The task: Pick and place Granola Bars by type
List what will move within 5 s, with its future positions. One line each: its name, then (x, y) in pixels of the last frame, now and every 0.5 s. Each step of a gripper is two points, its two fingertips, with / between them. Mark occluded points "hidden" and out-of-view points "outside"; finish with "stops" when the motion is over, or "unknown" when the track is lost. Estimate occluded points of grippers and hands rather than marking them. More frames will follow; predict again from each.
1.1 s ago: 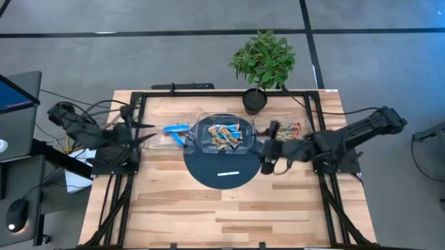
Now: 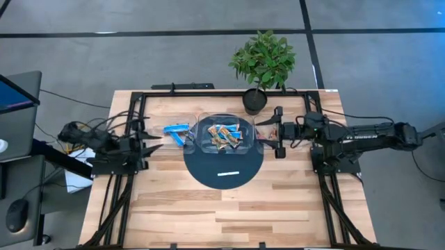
robot's left gripper: (161, 138)/(162, 144) (167, 135)/(168, 141) (172, 136)/(173, 141) stops
robot's right gripper: (256, 140)/(255, 126) (251, 131)/(250, 118) (260, 139)/(259, 126) (275, 147)/(273, 134) (273, 154)/(272, 141) (280, 153)/(280, 139) (278, 151)/(278, 139) stops

